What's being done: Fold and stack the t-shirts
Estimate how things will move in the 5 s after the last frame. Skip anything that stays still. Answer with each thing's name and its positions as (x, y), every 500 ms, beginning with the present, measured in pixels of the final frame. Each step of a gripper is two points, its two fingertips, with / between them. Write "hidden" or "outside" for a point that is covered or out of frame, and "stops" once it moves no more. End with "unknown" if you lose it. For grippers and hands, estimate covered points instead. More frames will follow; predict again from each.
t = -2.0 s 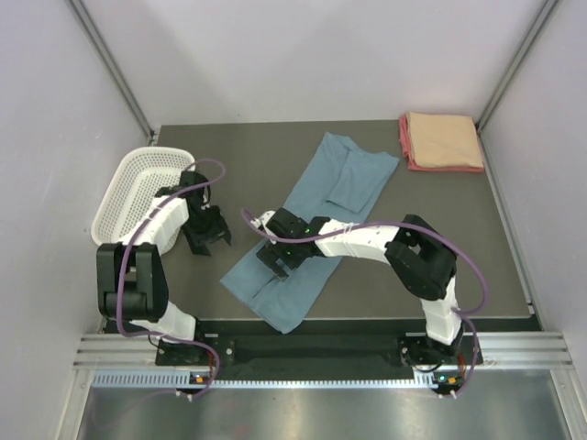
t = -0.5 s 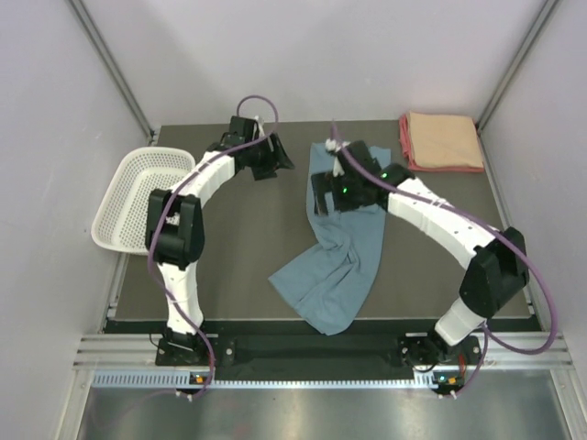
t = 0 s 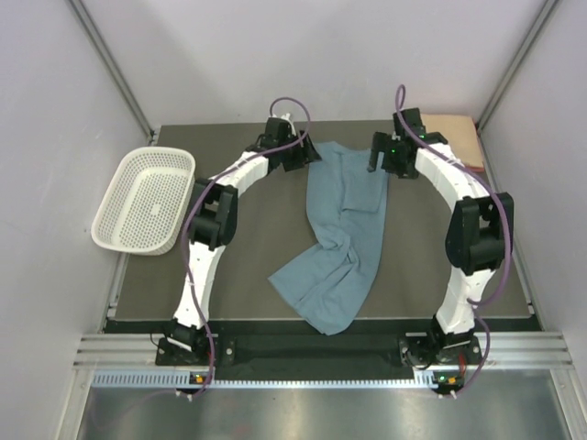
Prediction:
blue t-shirt: (340, 239) (340, 239) (340, 239) (339, 238) (331, 232) (323, 226) stops
robot's left gripper: (304, 165)/(319, 158) (308, 157)/(320, 151) (312, 150)/(321, 143) (311, 148)/(311, 148) (281, 125)/(283, 123) (259, 153)/(275, 141) (263, 214)/(282, 207) (265, 272)/(280, 267) (269, 293)/(282, 288) (270, 297)/(281, 293) (273, 301)/(276, 300)
robot's right gripper: (371, 170)/(398, 176) (376, 171)/(389, 175) (380, 164)/(395, 170) (376, 158)/(378, 158) (345, 135)/(347, 137) (359, 146)/(378, 157) (369, 217)/(395, 227) (364, 286)/(375, 290) (355, 300)/(369, 304) (354, 304)/(364, 308) (356, 311)/(359, 312)

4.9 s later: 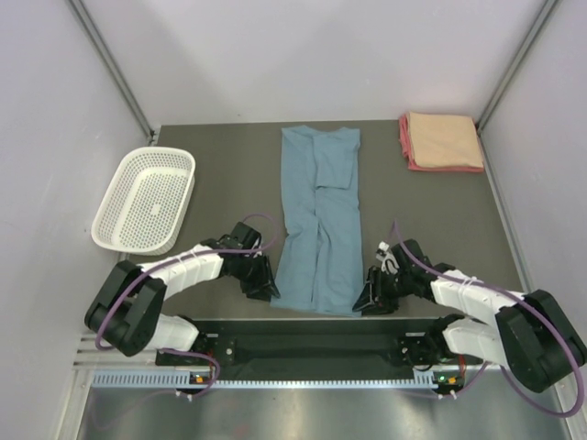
blue t-shirt: (320, 223) (319, 225) (319, 225) (319, 225) (319, 225) (319, 225) (319, 225) (320, 211) (319, 192) stops
robot's left gripper: (271, 299)/(279, 296) (270, 309)/(270, 309) (266, 313)/(275, 309) (268, 318)/(277, 314) (262, 309)/(272, 304) (267, 313)/(276, 310) (273, 314)/(273, 314) (288, 260)/(288, 260) (284, 208)/(284, 208) (280, 197)/(280, 197) (283, 194)/(283, 194)
robot's right gripper: (354, 309)/(361, 312) (361, 315)/(361, 315) (363, 315)/(363, 315) (363, 315)/(363, 315) (363, 315)/(363, 315) (362, 315)/(362, 315) (362, 315)/(362, 315) (357, 272)/(357, 272) (352, 214)/(352, 214) (351, 199)/(351, 199) (356, 197)/(356, 197)

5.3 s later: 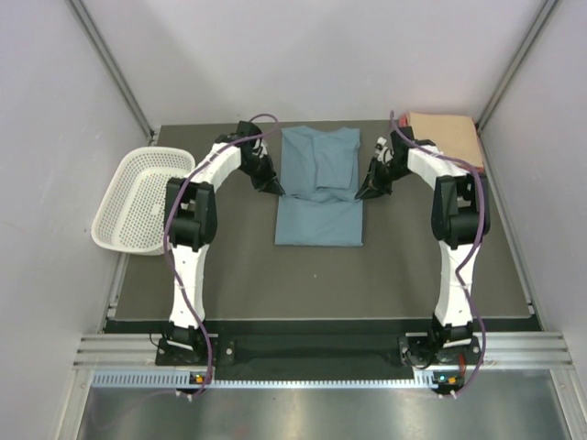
blue t-shirt: (319, 188) (319, 187) (319, 187) (319, 187) (319, 187) (319, 187) (319, 189) (318, 203) (319, 216) stops
robot's left gripper: (283, 194)/(283, 194) (284, 190)/(284, 190) (266, 195)/(280, 187) (272, 226)/(286, 219) (276, 231)/(287, 225) (278, 239)/(288, 233) (284, 243)/(284, 242) (280, 258)/(280, 258) (264, 282)/(276, 278) (292, 223)/(293, 222) (313, 227)/(313, 227)
robot's right gripper: (357, 199)/(357, 199) (358, 193)/(358, 193) (357, 184)/(371, 191) (361, 223)/(377, 229) (354, 237)/(362, 239) (353, 237)/(362, 239) (354, 245)/(356, 245) (364, 255)/(364, 255) (372, 268)/(383, 269) (359, 218)/(362, 218) (345, 228)/(347, 229)

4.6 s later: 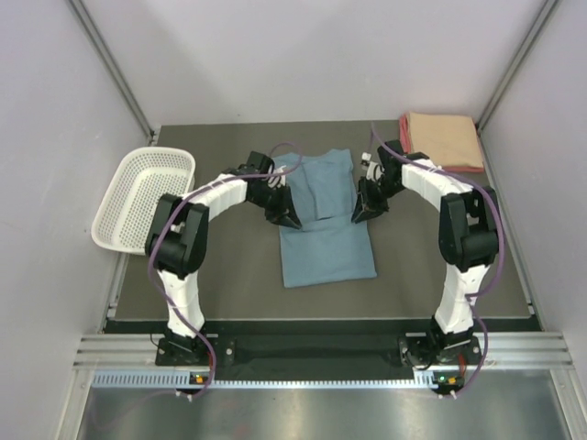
robot's left gripper: (301, 226)/(302, 226) (307, 228)/(307, 228) (289, 220)/(289, 220) (292, 208)/(292, 208) (288, 235)/(288, 235) (288, 229)/(288, 229) (293, 231)/(293, 231) (293, 231)/(293, 231) (293, 231)/(293, 231) (289, 229)/(291, 228) (288, 246)/(292, 245)
robot's right gripper: (353, 221)/(355, 221) (347, 226)/(349, 227) (352, 220)/(354, 222) (360, 213)/(362, 215) (359, 215)/(361, 216) (354, 208)/(360, 210) (298, 254)/(298, 254) (283, 276)/(283, 276) (293, 287)/(293, 287) (335, 245)/(335, 245) (363, 275)/(364, 275)

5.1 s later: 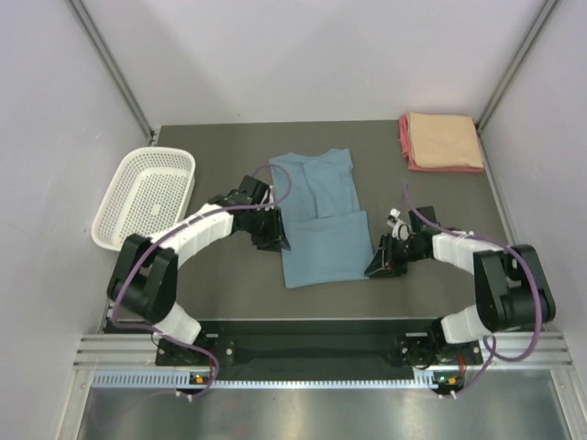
blue t-shirt: (322, 218) (322, 218) (322, 218) (322, 218) (322, 218) (322, 218) (322, 218) (321, 219) (321, 225) (320, 230) (318, 208)
robot's left gripper: (282, 250)/(289, 248) (274, 282)/(287, 276) (279, 281)/(291, 273) (283, 275)/(294, 268) (285, 274)/(295, 267) (285, 278)/(296, 270) (293, 278)/(302, 270) (299, 276)/(299, 276) (288, 285)/(288, 285) (287, 277)/(287, 277) (284, 228)/(284, 228)
robot's right gripper: (366, 273)/(370, 274) (373, 266)/(387, 272) (368, 265)/(378, 271) (366, 263)/(377, 268) (368, 260)/(379, 264) (367, 259)/(380, 264) (359, 262)/(369, 266) (361, 268)/(361, 268) (361, 279)/(362, 279) (362, 280)/(362, 280) (355, 216)/(355, 217)

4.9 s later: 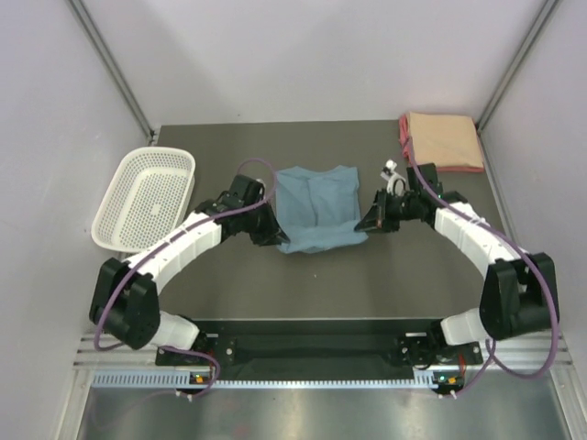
blue t-shirt: (318, 209) (318, 203) (318, 201) (318, 199) (318, 197) (318, 195) (318, 195) (319, 195) stops
robot's left gripper: (287, 240)/(287, 240) (285, 199)/(285, 199) (285, 191)/(285, 191) (286, 188)/(286, 188) (280, 182)/(285, 178) (271, 183)/(277, 179) (299, 182)/(302, 180) (296, 180)/(298, 177) (290, 178)/(292, 176) (279, 168)/(281, 166) (274, 161)/(277, 159)
robot's right gripper: (357, 230)/(357, 230) (349, 191)/(349, 191) (346, 183)/(346, 183) (347, 183)/(347, 183) (348, 178)/(349, 179) (359, 165)/(368, 171) (337, 182)/(338, 183) (336, 174)/(337, 175) (340, 164)/(341, 164) (342, 155)/(343, 157) (348, 145)/(349, 148)

